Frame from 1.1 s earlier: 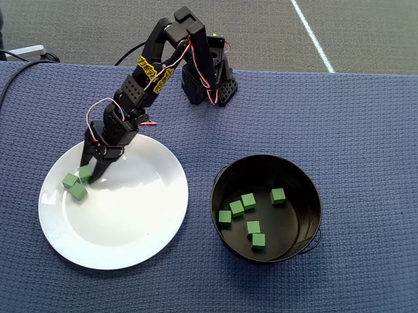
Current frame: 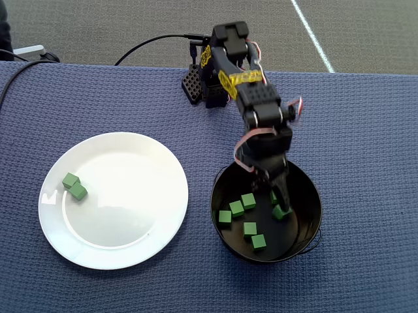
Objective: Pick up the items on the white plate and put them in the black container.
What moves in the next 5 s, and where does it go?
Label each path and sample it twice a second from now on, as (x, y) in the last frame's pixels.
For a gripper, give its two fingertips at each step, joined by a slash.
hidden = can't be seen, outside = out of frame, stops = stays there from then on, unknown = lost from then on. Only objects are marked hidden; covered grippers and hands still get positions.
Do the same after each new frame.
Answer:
green cube: (71, 181) (71, 181) (71, 181) (72, 180) (108, 173) (187, 176) (256, 215) (266, 204) stops
green cube: (78, 191) (78, 191) (78, 191) (80, 190) (85, 186) stops
black gripper: (271, 201)/(286, 211) (94, 135)/(86, 149) (66, 148)/(52, 167) (75, 172)/(67, 189) (108, 167)/(107, 179) (185, 165)/(194, 176) (213, 190)/(229, 208) (85, 152)/(72, 168) (86, 169)/(84, 188) (85, 173)/(79, 194) (86, 174)/(85, 190)

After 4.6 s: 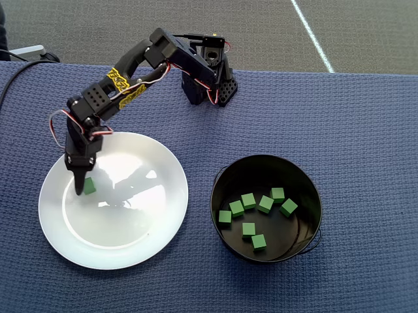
green cube: (88, 186) (85, 183) (84, 182) (85, 183) (84, 182) (84, 177) (156, 177) (254, 202) (256, 217) stops
green cube: (236, 209) (236, 209) (236, 209) (236, 209) (236, 209) (236, 209) (236, 209) (234, 205) (231, 202) stops
black gripper: (84, 174)/(78, 195) (86, 175)/(87, 189) (86, 174)/(88, 188) (83, 172)/(80, 191) (82, 173)/(81, 190) (84, 171)/(87, 187) (154, 172)/(161, 188) (245, 190)/(261, 205) (229, 138)/(249, 143) (216, 109)/(234, 108) (204, 128)/(218, 129)

